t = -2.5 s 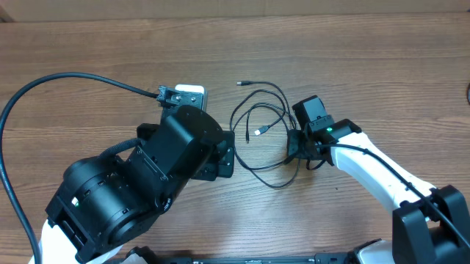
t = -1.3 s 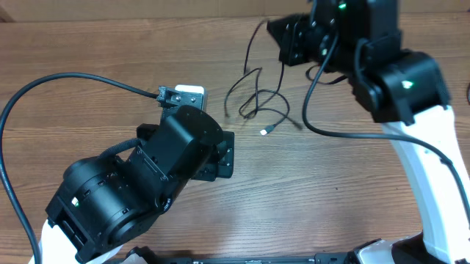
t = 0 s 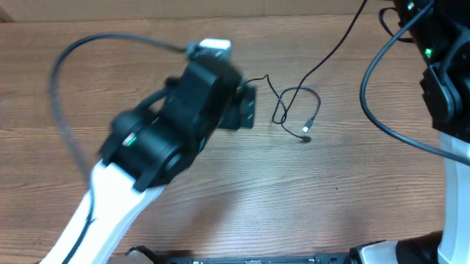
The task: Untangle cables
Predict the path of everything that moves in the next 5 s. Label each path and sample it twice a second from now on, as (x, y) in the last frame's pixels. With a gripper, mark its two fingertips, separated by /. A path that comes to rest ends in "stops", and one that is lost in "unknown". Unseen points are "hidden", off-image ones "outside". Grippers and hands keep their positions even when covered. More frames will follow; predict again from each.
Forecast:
long black cable: (314, 73) (329, 70) (334, 68) (351, 56) (416, 71) (450, 108) (442, 100) (449, 117) (448, 127) stops
black USB cable: (278, 106) (279, 110) (279, 111) (279, 112) (281, 117) stops
robot's left gripper: (203, 83)/(253, 90) (269, 73)/(307, 97) (292, 85)/(318, 106) (293, 91)/(317, 109) (285, 105)/(308, 123) (275, 120)/(298, 136) (265, 122)/(290, 142) (265, 123)/(291, 142) (245, 123)/(278, 150) (219, 141)/(254, 166) (213, 150)/(246, 172)
robot's right gripper: outside outside outside outside outside outside outside outside outside (349, 23)/(378, 28) (310, 66)/(345, 61)

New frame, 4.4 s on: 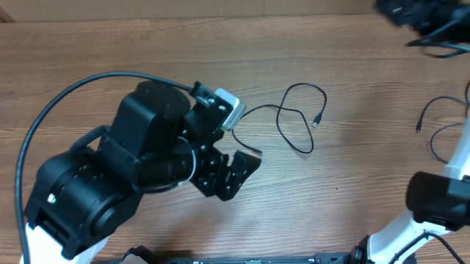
black USB cable: (283, 118) (283, 118) (283, 118) (283, 118) (283, 118) (283, 118) (283, 118) (284, 118) (284, 116) (284, 102) (280, 73)
robot's left gripper: (223, 137)/(258, 163) (215, 149)/(247, 171) (194, 161)/(228, 187) (191, 156)/(227, 182) (192, 154)/(228, 180) (191, 152)/(229, 179) (190, 153)/(229, 179) (191, 152)/(230, 178) (191, 152)/(230, 177) (190, 151)/(230, 176) (188, 147)/(228, 171)
robot's right gripper: (370, 8)/(397, 18) (315, 63)/(350, 58) (297, 92)/(332, 84) (300, 106)/(345, 95) (323, 143)/(369, 135) (295, 133)/(333, 127) (290, 128)/(325, 124) (308, 132)/(326, 131) (309, 128)/(309, 128) (288, 99)/(288, 99) (291, 37)/(291, 37)

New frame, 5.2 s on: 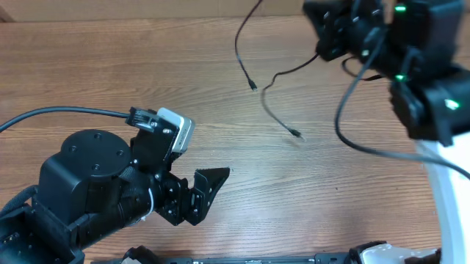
black USB cable: (275, 62) (342, 59) (444, 66) (457, 66) (465, 81) (464, 109) (451, 122) (444, 135) (444, 135) hidden (444, 135)
robot's left gripper: (187, 149)/(227, 172) (186, 149)/(226, 172) (161, 120)/(214, 135) (130, 97)/(190, 103) (132, 101)/(191, 106) (157, 104)/(213, 112) (163, 105)/(218, 115) (154, 108)/(210, 117) (120, 114)/(181, 121) (99, 130)/(160, 136) (86, 140)/(147, 146)
robot's right gripper: (311, 3)/(311, 3) outside outside outside outside outside outside outside (385, 18)/(435, 13) (335, 110)/(389, 85) (373, 159)/(434, 142)

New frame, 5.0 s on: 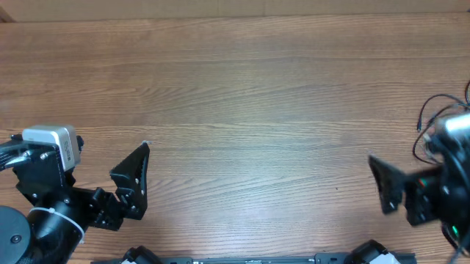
robot's left gripper: (86, 140)/(147, 146) (87, 140)/(148, 147) (116, 138)/(163, 142) (156, 125)/(196, 130) (165, 112)/(217, 120) (189, 117)/(236, 133) (170, 78)/(225, 91) (115, 30)/(184, 48) (47, 103)/(124, 116) (55, 158)/(123, 162) (80, 148)/(139, 149)
robot's right gripper: (373, 159)/(434, 142) (367, 182)/(422, 171) (328, 147)/(375, 141) (327, 126)/(375, 121) (323, 139)/(369, 134) (324, 146)/(370, 140) stops

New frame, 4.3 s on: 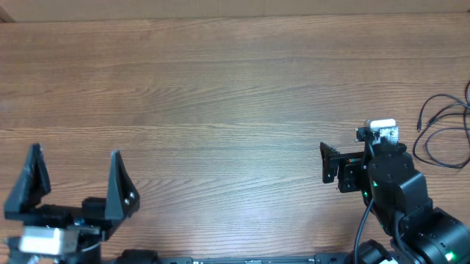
robot's left gripper: (40, 145)/(115, 151) (73, 152)/(134, 154) (93, 146)/(147, 146) (117, 143)/(162, 146) (132, 151)/(172, 156) stops
robot's right gripper: (324, 146)/(370, 140) (324, 146)/(370, 140) (324, 146)/(370, 140) (324, 146)/(370, 140) (324, 146)/(370, 140) (324, 146)/(370, 140) (324, 146)/(370, 140) (366, 128)/(416, 133) (387, 128)/(432, 135) (370, 135)/(410, 138) (366, 136)/(410, 140)

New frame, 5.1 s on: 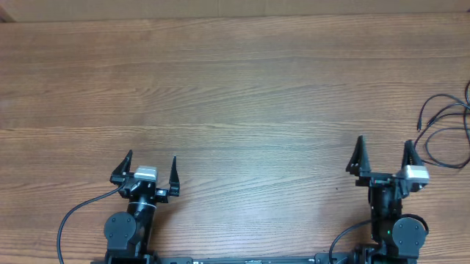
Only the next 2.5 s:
robot's right gripper: (362, 138)/(405, 140) (346, 144)/(389, 141) (347, 144)/(389, 143) stops

